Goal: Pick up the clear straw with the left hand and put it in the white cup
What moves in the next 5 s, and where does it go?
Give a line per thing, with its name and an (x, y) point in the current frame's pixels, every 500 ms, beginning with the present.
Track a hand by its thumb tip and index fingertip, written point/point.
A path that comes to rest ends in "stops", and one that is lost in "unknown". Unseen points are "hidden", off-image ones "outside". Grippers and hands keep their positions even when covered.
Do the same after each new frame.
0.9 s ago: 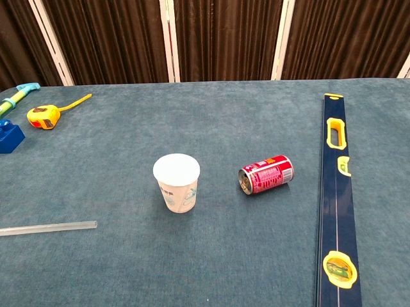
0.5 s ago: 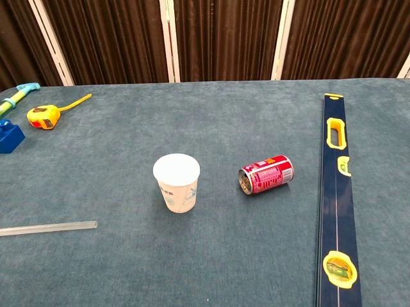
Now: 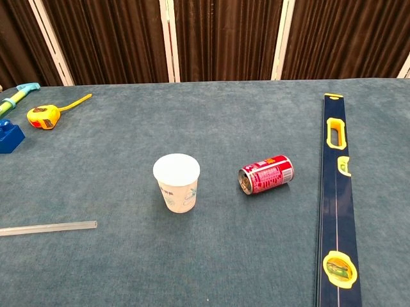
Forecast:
clear plastic straw: (42, 228) (42, 228) (42, 228) (42, 228) (42, 228) (42, 228) (42, 230) (39, 230) (65, 180) (121, 115) (185, 98)
left robot hand: outside (0, 201)/(6, 169) (15, 220)/(25, 200) (22, 224)/(32, 214) (28, 230)/(37, 219) (30, 233)/(39, 223) (32, 236)/(40, 227) (33, 235)/(39, 227) (61, 186)/(64, 177) (120, 127)/(120, 116) (186, 114)/(184, 104)

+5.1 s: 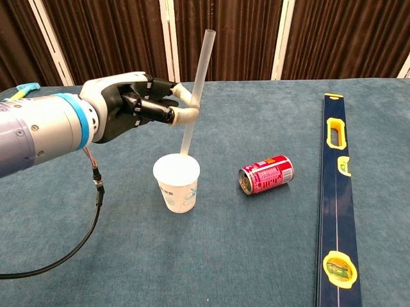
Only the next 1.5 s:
clear plastic straw: (196, 98) (195, 122) (195, 151) (195, 157)
left robot hand: (198, 114)/(195, 104) (196, 134)/(194, 125) (184, 138)/(189, 106) (138, 139)/(156, 92)

